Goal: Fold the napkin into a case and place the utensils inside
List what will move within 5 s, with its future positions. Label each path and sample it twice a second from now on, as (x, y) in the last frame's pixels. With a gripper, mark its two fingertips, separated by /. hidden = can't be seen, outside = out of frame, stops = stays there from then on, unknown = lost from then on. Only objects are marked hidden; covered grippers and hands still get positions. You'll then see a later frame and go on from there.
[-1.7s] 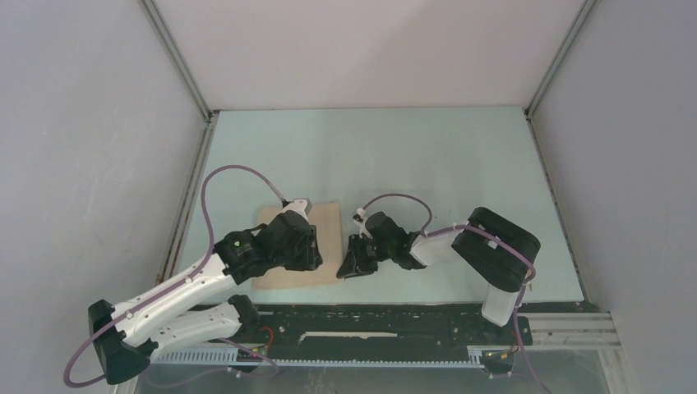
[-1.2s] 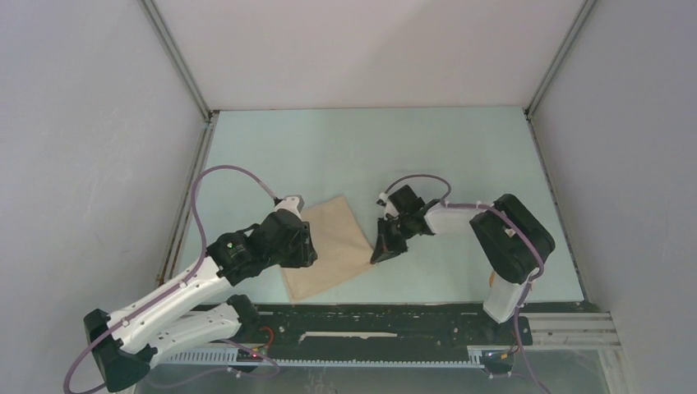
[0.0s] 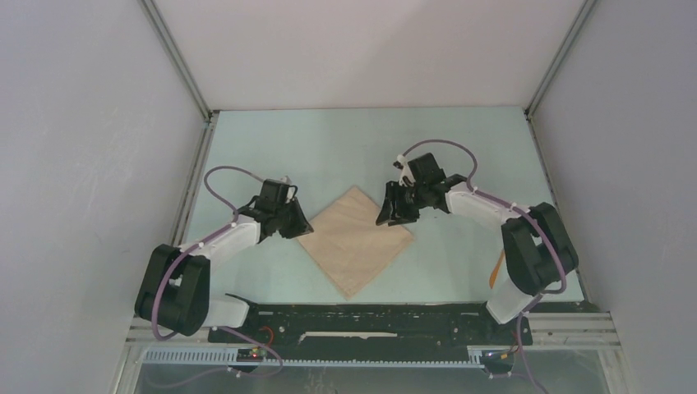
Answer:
beige cloth napkin: (354, 241) (354, 241) (354, 241) (354, 241) (354, 241) (354, 241) (354, 241) (354, 241) (359, 237) (365, 232) (366, 232)
robot's left gripper: (309, 230)/(311, 229) (297, 235)/(301, 233) (299, 237)/(303, 235) (290, 227)/(299, 222) (267, 221)/(281, 216) (266, 224)/(279, 219) (266, 224)/(279, 219) (268, 225)/(282, 220) (291, 236)/(307, 224) (300, 244)/(312, 228) (306, 237)/(315, 225)
robot's right gripper: (378, 222)/(388, 223) (387, 236)/(396, 238) (391, 233)/(402, 235) (391, 237)/(409, 234) (330, 291)/(350, 272) (338, 298)/(355, 280) (345, 293)/(353, 284) (351, 285)/(351, 285) (359, 268)/(359, 268) (367, 261)/(367, 261) (371, 257)/(371, 257)

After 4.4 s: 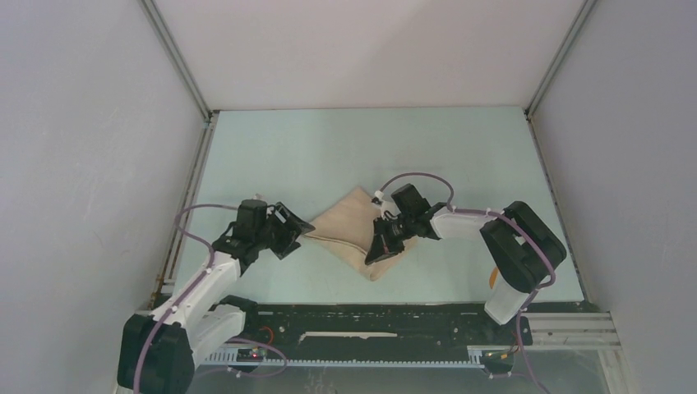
robot's left gripper: (300, 243)/(312, 227) (306, 238)/(315, 226) (313, 219)/(315, 217) (330, 206)/(330, 206) (337, 212)/(337, 212) (342, 211)/(342, 211) stops
robot's right gripper: (367, 261)/(367, 261) (371, 257)/(371, 257) (375, 254)/(375, 254) (381, 253)/(381, 253) (385, 256)/(385, 256) (385, 258)/(385, 258) (385, 259)/(385, 259) (386, 262)/(386, 262) (386, 262)/(386, 262) (388, 254)/(401, 251) (367, 253)/(373, 252)

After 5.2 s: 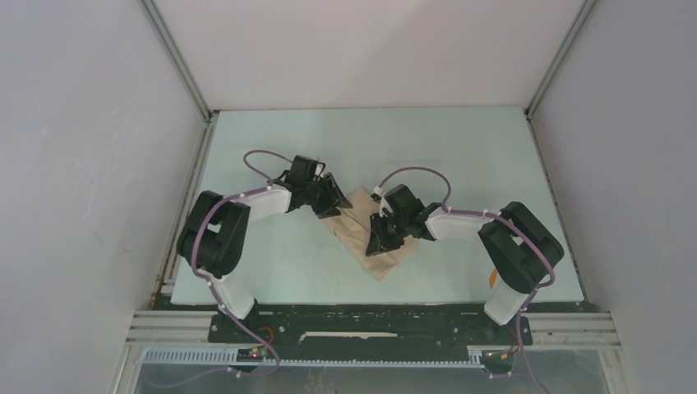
robot's right gripper: (368, 252)/(373, 252) (369, 252)/(373, 251) (369, 251)/(373, 251) (347, 234)/(355, 234) (336, 234)/(340, 236) (356, 257)/(360, 259) (374, 276)/(379, 276) (397, 246)/(408, 249) (410, 227)/(424, 233) (403, 216)/(418, 219) (360, 246)/(371, 247)

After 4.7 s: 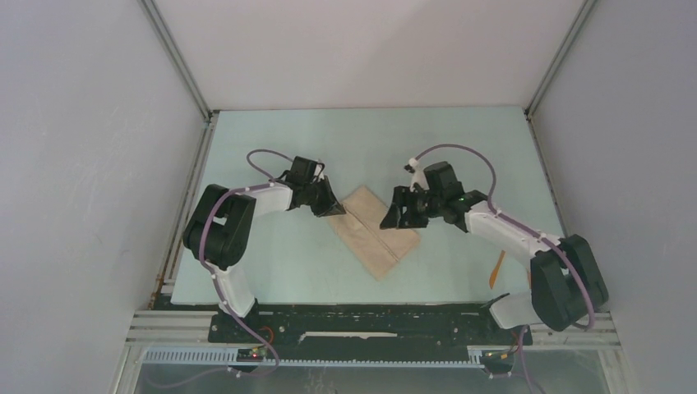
robot's left gripper: (345, 212)/(345, 212) (348, 209)/(348, 209) (347, 204)/(355, 200) (342, 237)/(350, 234) (326, 240)/(329, 238) (345, 206)/(346, 205) (337, 240)/(355, 241) (369, 274)/(385, 283) (373, 275)/(379, 279) stops
robot's right gripper: (381, 226)/(395, 226) (358, 250)/(368, 251) (392, 221)/(406, 223) (403, 227)/(413, 232) (407, 241)/(409, 242) (380, 268)/(384, 270) (403, 247)/(418, 253) (427, 244)/(442, 253) (422, 247)/(438, 255) (407, 246)/(421, 256) (384, 235)/(395, 249)

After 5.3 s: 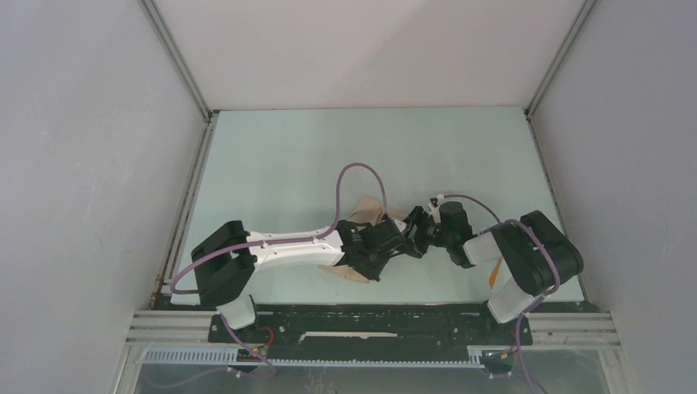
beige cloth napkin: (365, 239) (366, 241) (368, 242) (374, 243) (380, 244) (382, 245) (381, 244) (380, 242) stops
robot's left gripper: (374, 275)/(374, 275) (377, 276)/(377, 276) (384, 277)/(384, 277) (416, 274)/(416, 274) (395, 275)/(395, 275) (378, 273)/(378, 273) (371, 272)/(372, 272) (352, 251)/(372, 257) (356, 253)/(373, 260) (364, 261)/(364, 261) (365, 262)/(369, 262)
robot's right gripper: (385, 233)/(393, 245) (393, 231)/(397, 236) (402, 231)/(402, 231) (419, 218)/(419, 218) (400, 218)/(400, 218) (386, 218)/(386, 218) (382, 219)/(382, 219) (380, 214)/(380, 214) (379, 214)/(379, 214) (369, 212)/(386, 217) (386, 236)/(405, 240)

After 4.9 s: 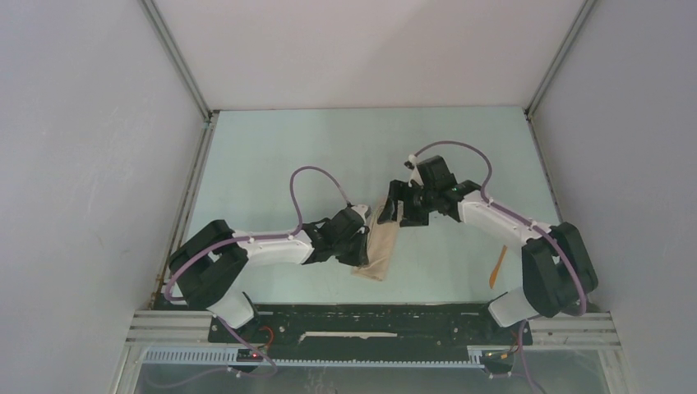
robot's left gripper: (364, 261)/(367, 262) (376, 267)/(379, 267) (369, 266)/(376, 266) (360, 270)/(366, 270) (374, 279)/(379, 278) (333, 261)/(342, 258) (323, 262)/(334, 259) (322, 261)/(333, 258) (321, 263)/(333, 261) (329, 238)/(342, 236) (326, 235)/(338, 234)
robot's right gripper: (380, 221)/(399, 224) (383, 231)/(394, 236) (379, 224)/(392, 228) (380, 240)/(394, 243) (377, 245)/(389, 248) (367, 224)/(384, 221) (354, 222)/(367, 220) (350, 222)/(361, 220) (358, 219)/(358, 219) (354, 219)/(356, 219) (346, 223)/(357, 222)

